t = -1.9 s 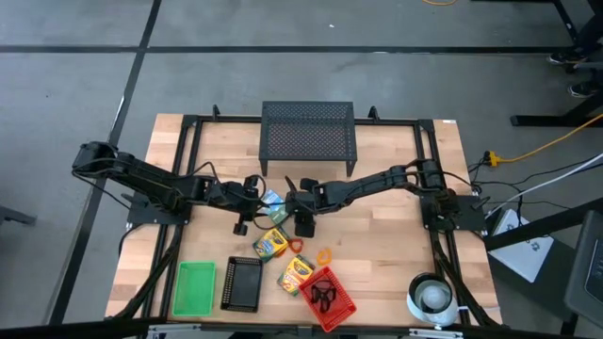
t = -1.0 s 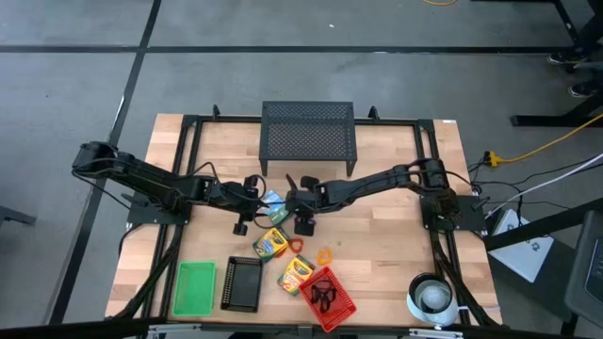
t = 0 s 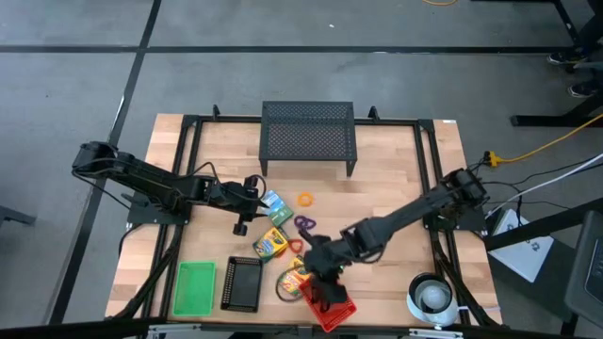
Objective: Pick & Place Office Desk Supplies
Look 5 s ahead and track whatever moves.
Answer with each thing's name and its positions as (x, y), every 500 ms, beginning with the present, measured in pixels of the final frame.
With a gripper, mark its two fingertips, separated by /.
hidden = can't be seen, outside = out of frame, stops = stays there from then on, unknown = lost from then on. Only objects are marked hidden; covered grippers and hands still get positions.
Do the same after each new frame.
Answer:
robot's left gripper: (270, 209)/(268, 215) (270, 209)/(268, 215) (270, 209)/(268, 215) (270, 209)/(268, 215) (270, 209)/(268, 215) (270, 209)/(268, 215) (270, 208)/(269, 215) (281, 211)/(278, 218) (284, 195)/(283, 202) (290, 182)/(290, 189) (295, 186)/(294, 193)
robot's right gripper: (314, 284)/(314, 284) (324, 289)/(324, 289) (323, 293)/(323, 286) (321, 298)/(320, 285) (321, 295)/(321, 291) (320, 294)/(320, 289) (320, 300)/(319, 282) (302, 287)/(298, 269) (286, 227)/(289, 208) (283, 204)/(288, 189) (296, 215)/(299, 202)

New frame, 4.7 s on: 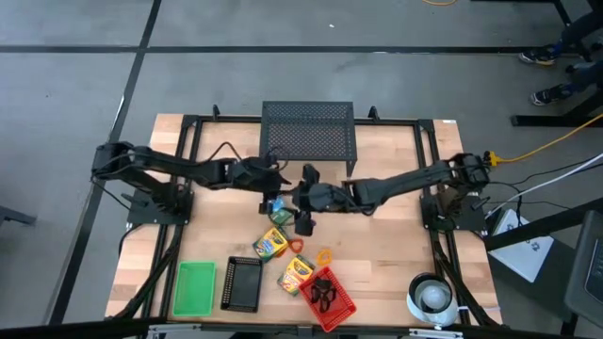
orange hair tie: hidden (305, 200) (305, 200) (305, 199) (305, 198) (306, 198) (307, 198) (296, 211) (261, 249) (243, 267) (242, 268)
robot's left gripper: (292, 186)/(291, 193) (295, 187)/(294, 194) (301, 197)/(300, 204) (305, 199)/(303, 205) (304, 200)/(303, 206) (305, 201)/(303, 206) (305, 206)/(305, 206) (292, 213)/(292, 213) (249, 253)/(249, 253) (235, 268)/(235, 268) (238, 269)/(236, 271)
robot's right gripper: (282, 208)/(285, 195) (311, 213)/(315, 199) (344, 218)/(343, 201) stops

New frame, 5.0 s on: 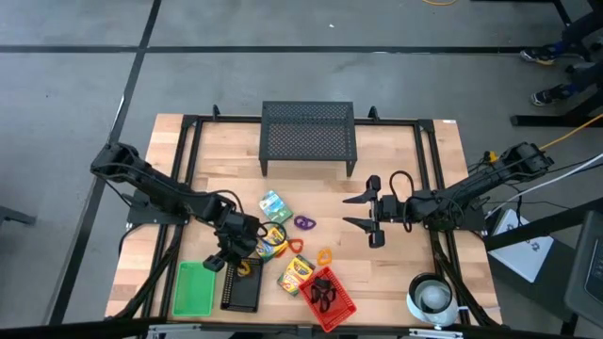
purple hair tie: (301, 222) (301, 222) (301, 222) (301, 222) (301, 222) (302, 222) (289, 229) (255, 247) (246, 276) (246, 283) (247, 289)
robot's left gripper: (238, 269)/(236, 271) (251, 271)/(245, 276) (284, 226)/(279, 232) (296, 220)/(293, 225) (298, 220)/(294, 225) (301, 221)/(297, 226) (299, 220)/(298, 220) (259, 247)/(258, 247) (238, 284)/(237, 284) (242, 285)/(242, 285) (242, 283)/(237, 287)

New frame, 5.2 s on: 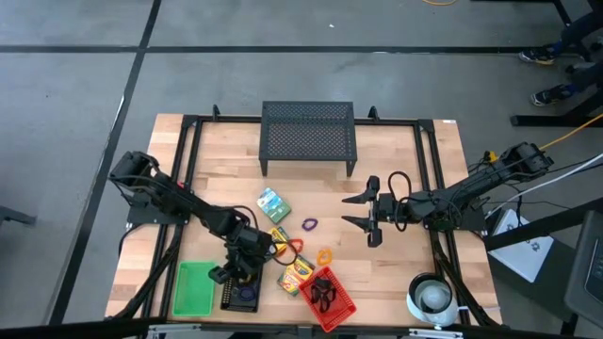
red hair tie: (279, 250) (279, 250) (279, 250) (279, 250) (275, 248) (262, 240) (263, 237) stops
yellow crayon box: (271, 244) (271, 244) (271, 244) (271, 244) (267, 242) (251, 232) (243, 227) stops
blue and green box: (274, 205) (274, 205) (274, 205) (274, 205) (274, 205) (270, 198) (267, 194) stops
robot's left gripper: (244, 282)/(237, 286) (272, 241)/(267, 247) (283, 239)/(283, 239) (286, 246)/(286, 246) (289, 246)/(289, 246) (272, 232)/(272, 232) (268, 226)/(268, 226) (274, 230)/(273, 231) (276, 225)/(269, 231) (275, 231)/(269, 235) (273, 231)/(273, 232)

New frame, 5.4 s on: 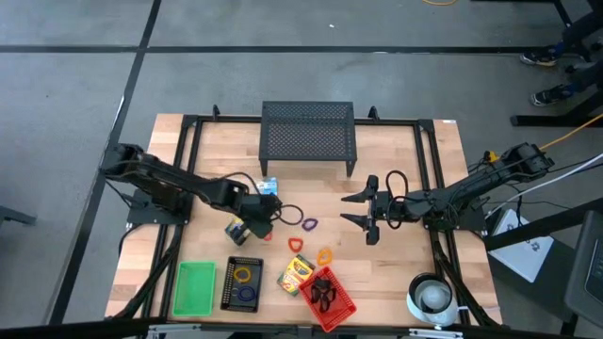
red hair tie: (266, 234) (249, 262) (247, 276) (251, 278) (253, 276) (253, 276) (253, 279) stops
robot's left gripper: (270, 228)/(270, 228) (253, 254)/(253, 255) (250, 273)/(248, 275) (269, 253)/(261, 261) (286, 230)/(280, 237) (298, 238)/(293, 242) (295, 245)/(289, 248) (296, 248)/(290, 251) (296, 246)/(290, 249) (297, 244)/(291, 247) (289, 243)/(289, 243)

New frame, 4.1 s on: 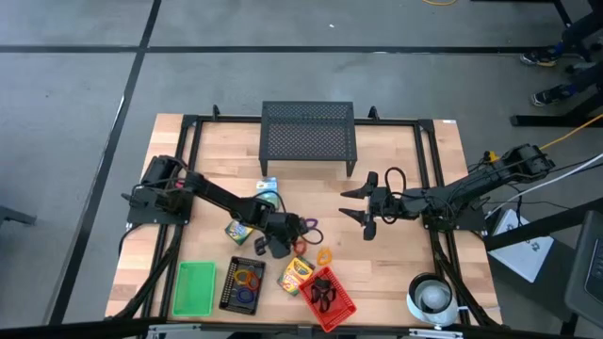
red hair tie: (299, 247) (294, 241) (290, 236) (284, 234) (269, 247) (255, 260) (244, 269) stops
robot's left gripper: (297, 244)/(291, 247) (296, 245)/(290, 248) (289, 243)/(289, 243) (277, 232)/(277, 232) (246, 256)/(246, 256) (237, 276)/(237, 277) (244, 266)/(241, 269) (260, 253)/(253, 261) (285, 211)/(282, 219) (306, 214)/(302, 221) (309, 222)/(305, 227)

